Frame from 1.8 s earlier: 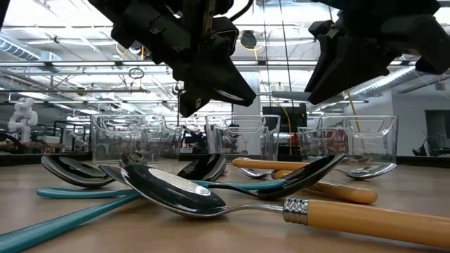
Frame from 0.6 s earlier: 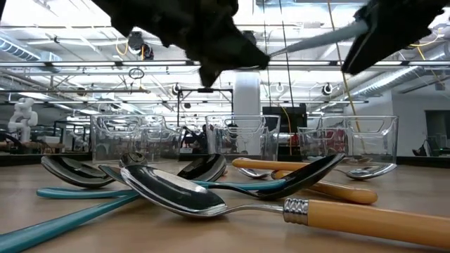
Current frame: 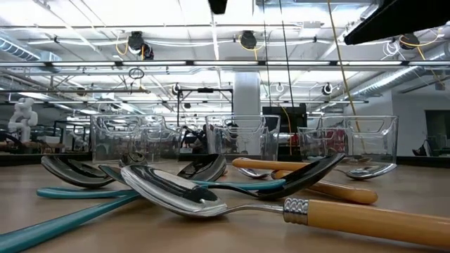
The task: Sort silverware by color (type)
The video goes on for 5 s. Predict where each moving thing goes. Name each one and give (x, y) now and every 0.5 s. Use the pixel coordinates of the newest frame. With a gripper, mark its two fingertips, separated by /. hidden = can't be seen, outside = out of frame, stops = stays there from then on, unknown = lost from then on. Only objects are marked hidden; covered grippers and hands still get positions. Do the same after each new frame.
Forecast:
gray-handled spoon: hidden hidden hidden hidden hidden hidden hidden (316, 1) (314, 1) (313, 10) (320, 38)
robot's right gripper: (348, 48)/(344, 48) outside outside outside outside outside outside outside outside outside (311, 28)/(312, 28)

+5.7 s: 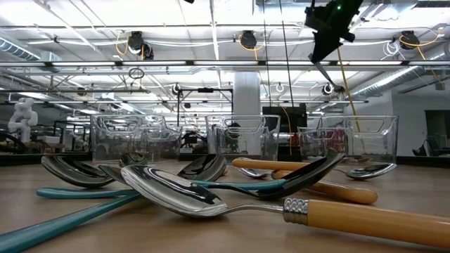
gray-handled spoon: (329, 78) (326, 112) (328, 130) (330, 136) (339, 155) (341, 159) stops
robot's right gripper: (313, 64)/(315, 65) (313, 94)/(315, 94) (317, 114)/(319, 114) (320, 121)/(322, 121) (319, 122)/(323, 123) (316, 119)/(320, 120) (308, 93)/(311, 95) (310, 80)/(312, 82) (325, 83)/(324, 85) (335, 130)/(329, 129) (333, 146)/(326, 144)

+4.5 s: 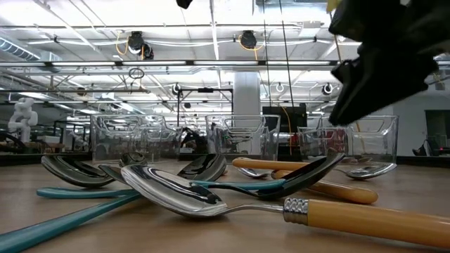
orange-handled spoon: (314, 168) (314, 168) (314, 168) (314, 168) (314, 165) (312, 147) (310, 130) (305, 117) (297, 108) (289, 87) (289, 56)
robot's right gripper: (335, 130)/(329, 129) (333, 146)/(326, 144) (333, 141)/(315, 139) (334, 191)/(317, 181) (330, 196)/(322, 192) (330, 194)/(326, 191) (319, 151)/(317, 150) (304, 129)/(302, 129) (295, 124)/(294, 124) (288, 112)/(288, 112) (282, 64)/(283, 65)

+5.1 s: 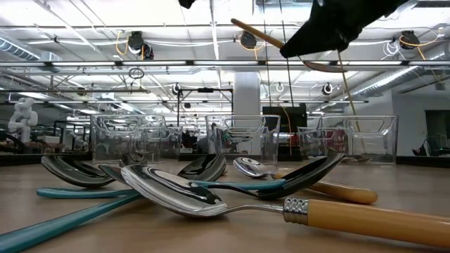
orange-handled spoon: (289, 50) (266, 35) (258, 50) (252, 71) (253, 88) (256, 105) (258, 122) (255, 138) (249, 158) stops
robot's left gripper: outside outside outside outside outside outside outside outside outside outside (240, 8)/outside
robot's right gripper: (281, 60)/(282, 61) (261, 46)/(263, 47) (253, 53)/(255, 55) (247, 77)/(249, 79) (252, 107)/(254, 108) (252, 113)/(254, 114) (253, 118)/(256, 119) (255, 122)/(258, 123) (256, 125)/(260, 126) (252, 123)/(261, 125) (245, 98)/(254, 98)

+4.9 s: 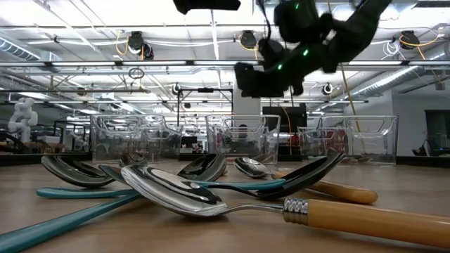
orange-handled spoon: (306, 182) (306, 182) (306, 182) (306, 182) (306, 182) (306, 182) (306, 182) (306, 182) (312, 181) (314, 180) (295, 140)
robot's left gripper: (241, 6)/outside (224, 23)/outside (208, 22)/outside (233, 54)/(219, 47) (266, 86)/(253, 83) (291, 141)/(275, 150) (292, 148)/(275, 158) (282, 190)/(264, 202) (272, 200)/(267, 202) (273, 194)/(270, 197) (275, 145)/(274, 147)
robot's right gripper: (243, 99)/(252, 100) (272, 113)/(277, 114) (299, 102)/(296, 107) (323, 102)/(314, 109) (357, 116)/(341, 124) (395, 140)/(380, 144) (422, 136)/(401, 140) (418, 138)/(398, 141) (418, 139)/(398, 142) (409, 136)/(392, 137) (401, 101)/(386, 105)

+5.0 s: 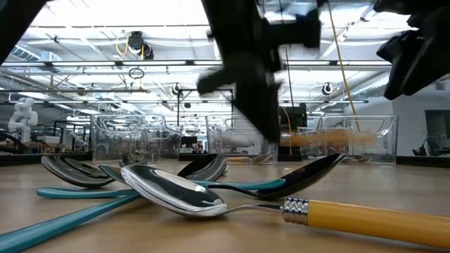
orange-handled spoon: (295, 140) (285, 50) (210, 0) (234, 2) (234, 22) (238, 39) (245, 84) (247, 109) (244, 129) (245, 145) (250, 156)
robot's left gripper: (275, 145)/(274, 147) (273, 62)/(273, 62) outside outside (233, 27)/(235, 27) (238, 43)/(240, 42) (242, 87)/(244, 87) (246, 109)/(248, 109) (243, 126)/(245, 126) (239, 136)/(247, 137) (251, 110)/(259, 114)
robot's right gripper: (401, 101)/(386, 105) (409, 107)/(394, 109) (405, 107)/(392, 109) (405, 107)/(392, 109) (405, 107)/(392, 109) (401, 107)/(388, 108) (396, 108)/(383, 107) stops

